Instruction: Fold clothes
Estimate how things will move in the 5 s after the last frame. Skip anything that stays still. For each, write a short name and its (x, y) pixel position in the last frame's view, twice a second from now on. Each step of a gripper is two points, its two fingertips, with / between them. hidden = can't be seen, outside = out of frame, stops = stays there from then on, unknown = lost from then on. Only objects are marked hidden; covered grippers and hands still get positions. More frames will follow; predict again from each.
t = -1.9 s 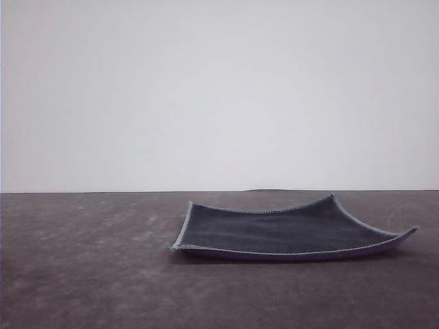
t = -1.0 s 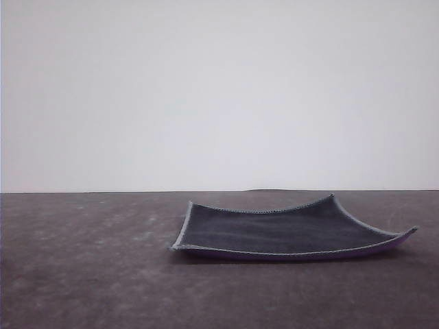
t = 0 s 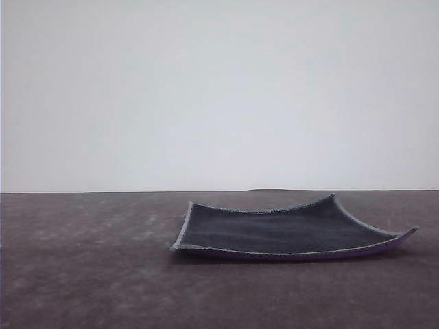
gray and purple cloth: (285, 232) (285, 232) (285, 232) (285, 232) (285, 232) (285, 232) (285, 232) (283, 232) (286, 225) (283, 220) (283, 223)
robot's left gripper: outside (91, 95)/(92, 94) (122, 131)/(123, 130) (144, 136)/(159, 124) (182, 190)/(195, 176) (198, 207)/(211, 192) (204, 210)/(218, 196) (208, 208)/(208, 208) (207, 202)/(207, 202) (198, 183)/(198, 183) (202, 182)/(204, 179)
robot's right gripper: outside (400, 62)/(400, 62) (383, 132)/(387, 133) (356, 134)/(380, 146) (326, 177)/(345, 191) (312, 196)/(330, 210) (313, 203)/(328, 214) (323, 211)/(323, 211) (340, 192)/(340, 192) (349, 184)/(349, 184) (356, 183)/(356, 183)

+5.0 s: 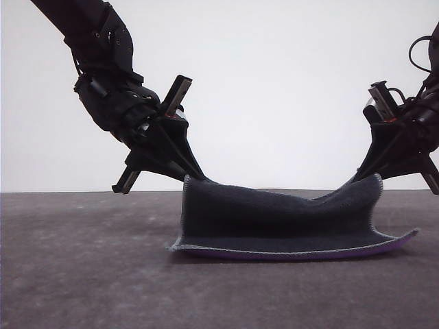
gray and purple cloth: (283, 223) (282, 227) (282, 230) (286, 232) (287, 234) (289, 236) stops
robot's left gripper: (202, 182)/(204, 179) (191, 191)/(205, 168) (197, 190)/(220, 147) (198, 182)/(224, 127) (233, 128)/(250, 65) (197, 72)/(217, 22) outside (35, 26)/outside outside/(47, 82) outside/(46, 88) outside/(46, 88)
robot's right gripper: (356, 183)/(356, 183) (353, 170)/(369, 193) (353, 169)/(370, 193) (351, 167)/(372, 196) (346, 117)/(365, 150) (359, 12)/(373, 49) outside outside (428, 126)/outside (379, 194)/(411, 224) (377, 212)/(408, 238)

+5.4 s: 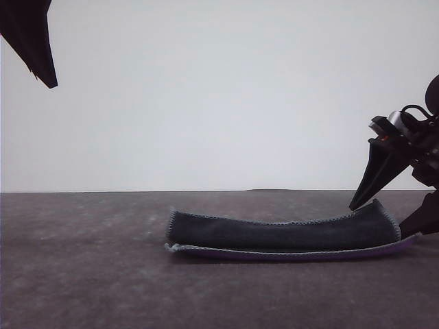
gray and purple cloth: (290, 237) (290, 238) (287, 239) (272, 235) (245, 227) (229, 223) (229, 229) stops
robot's left gripper: outside/(46, 87) outside/(45, 88) outside/(44, 88) outside/(44, 88) outside/(44, 88) outside/(44, 88) outside/(44, 88) outside/(44, 88) outside/(43, 88) outside/(29, 89) (2, 99)/(2, 99)
robot's right gripper: (356, 216)/(383, 241) (363, 223)/(391, 248) (383, 247)/(384, 247) (329, 208)/(329, 208) (248, 182)/(248, 182) (198, 165)/(198, 165) (189, 153)/(207, 184) (189, 151)/(207, 184) (247, 148)/(266, 175) (375, 130)/(400, 147) (393, 139)/(393, 139)

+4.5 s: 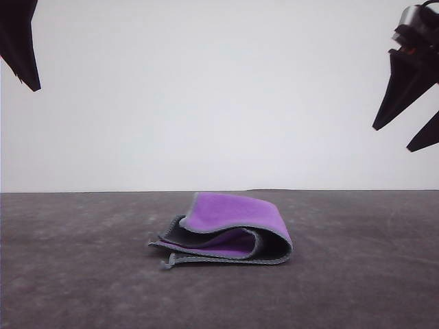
robot's left gripper: outside/(29, 89) (2, 99)/(2, 99) (1, 99)/(1, 99) outside outside outside stops
robot's right gripper: (375, 130)/(400, 147) (393, 139)/(393, 139) (389, 135)/(390, 136) (389, 135)/(390, 136) (389, 135)/(390, 136) (389, 135)/(390, 136) (389, 135)/(389, 135) (389, 135)/(389, 135) (391, 104)/(391, 104) outside outside

